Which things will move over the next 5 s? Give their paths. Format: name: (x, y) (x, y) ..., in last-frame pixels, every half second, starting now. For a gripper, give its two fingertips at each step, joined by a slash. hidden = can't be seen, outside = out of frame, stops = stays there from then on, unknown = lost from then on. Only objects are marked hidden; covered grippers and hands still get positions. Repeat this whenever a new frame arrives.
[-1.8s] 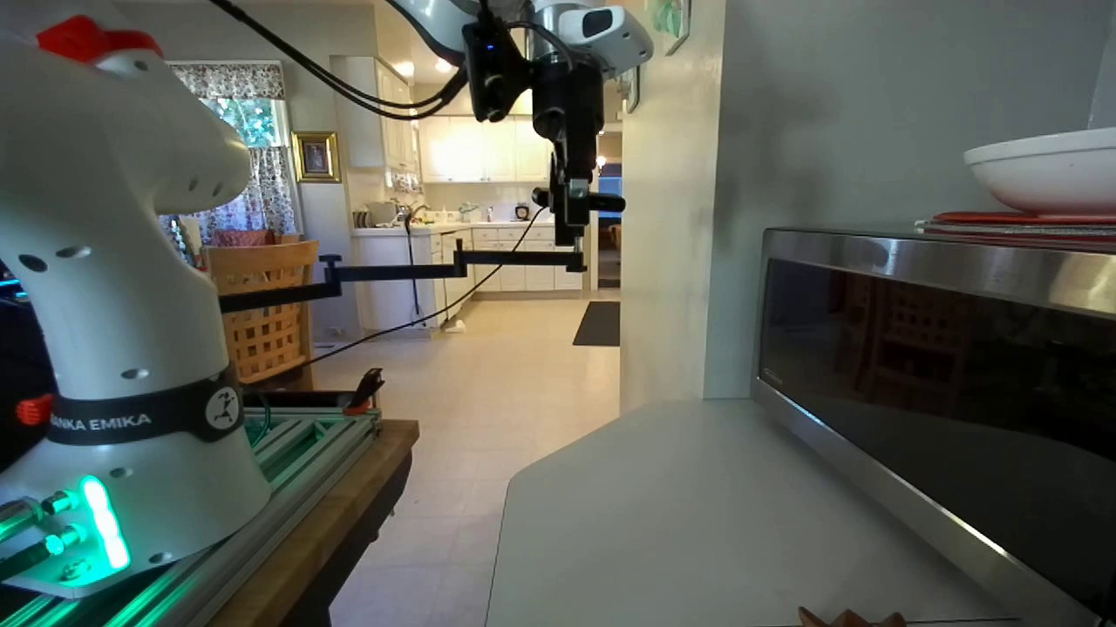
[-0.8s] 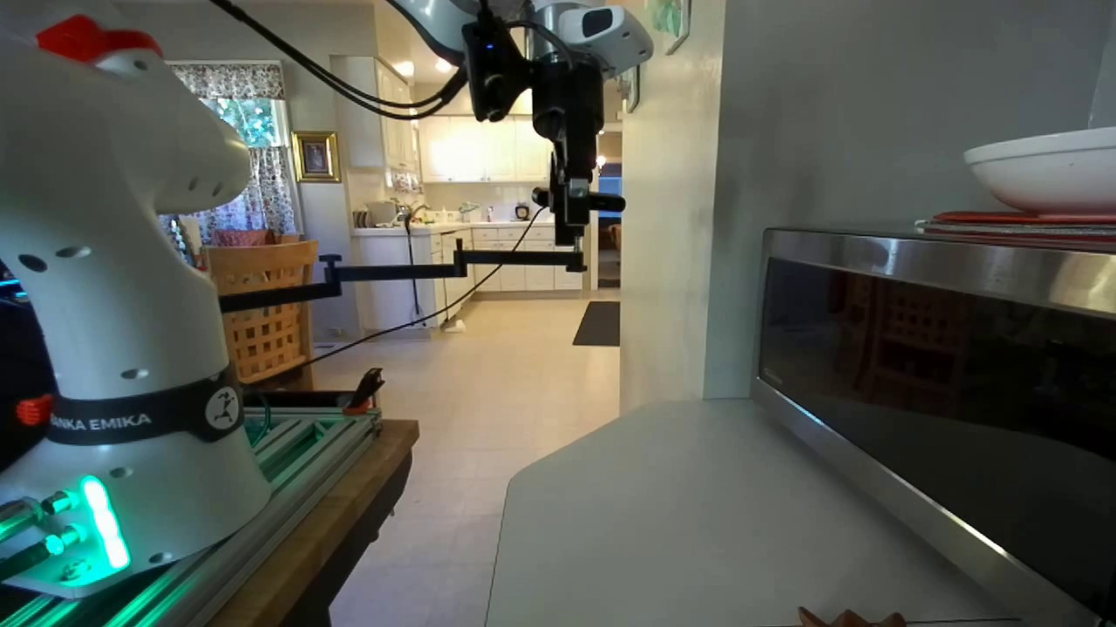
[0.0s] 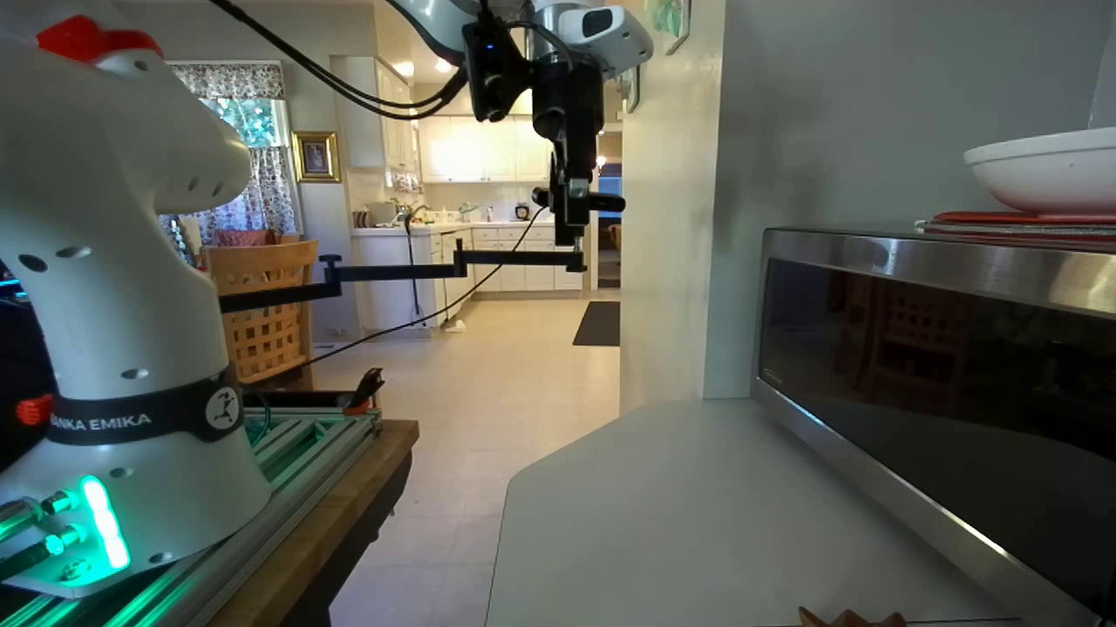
gripper: (580, 223)/(567, 244) (580, 223)/(567, 244) (580, 223)/(567, 244) (580, 223)/(567, 244) (580, 223)/(567, 244) (580, 223)/(567, 244) (580, 223)/(567, 244) (580, 223)/(567, 244) (585, 222)/(578, 239) (634, 168)/(653, 172) (637, 169)/(657, 168)

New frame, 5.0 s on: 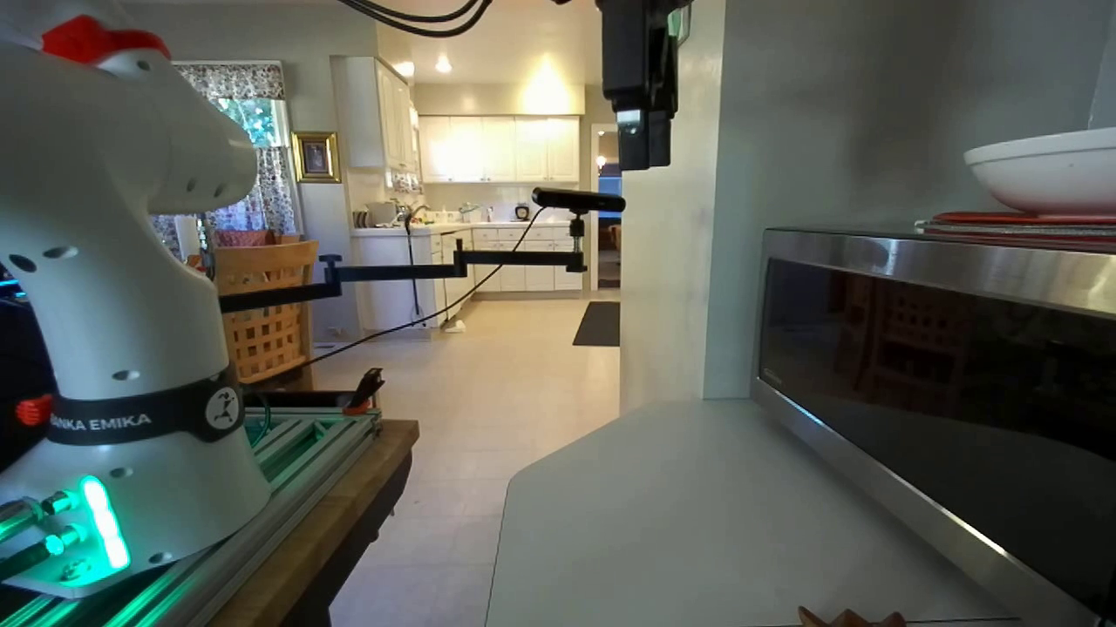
gripper: (637, 169)/(657, 168) (705, 208)/(698, 200) (760, 273)/(732, 253) (807, 345)/(766, 311) (840, 393)/(792, 347) (866, 411)/(817, 362) (853, 428)/(808, 376) (860, 495)/(812, 430) (890, 562)/(834, 484) (907, 604)/(848, 518) outside/(838, 542)

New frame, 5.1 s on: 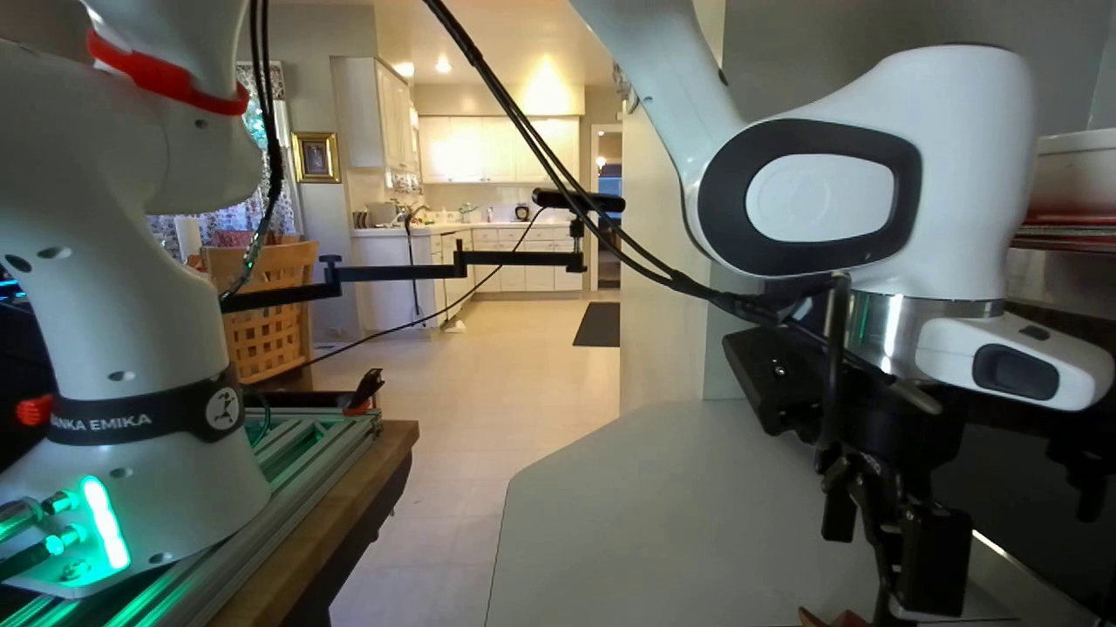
curved wooden piece: (856, 625) (856, 625) (856, 625) (856, 625) (858, 625) (859, 625) (853, 600) (841, 564) (767, 456) (753, 338) (785, 225)
gripper: outside/(836, 544) outside/(834, 558) outside/(836, 572) outside/(841, 585) outside/(853, 623) outside outside/(876, 613) (862, 585)/(845, 562) (786, 473)/(773, 458) (741, 348)/(728, 339) (797, 230)/(779, 229)

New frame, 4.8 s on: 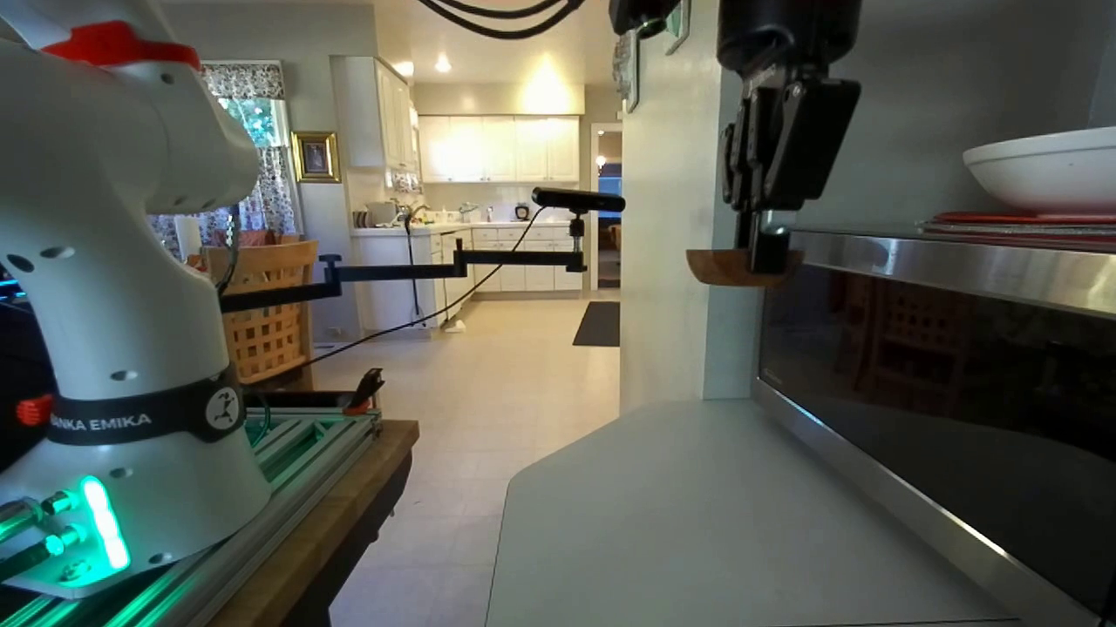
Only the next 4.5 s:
curved wooden piece: (745, 266) (845, 164) (957, 71) (1067, 66) (1109, 85) hidden hidden hidden hidden hidden
gripper: (768, 274)/(752, 271) (864, 158)/(842, 160) (994, 69)/(962, 76) outside/(1106, 53) outside outside outside outside outside outside

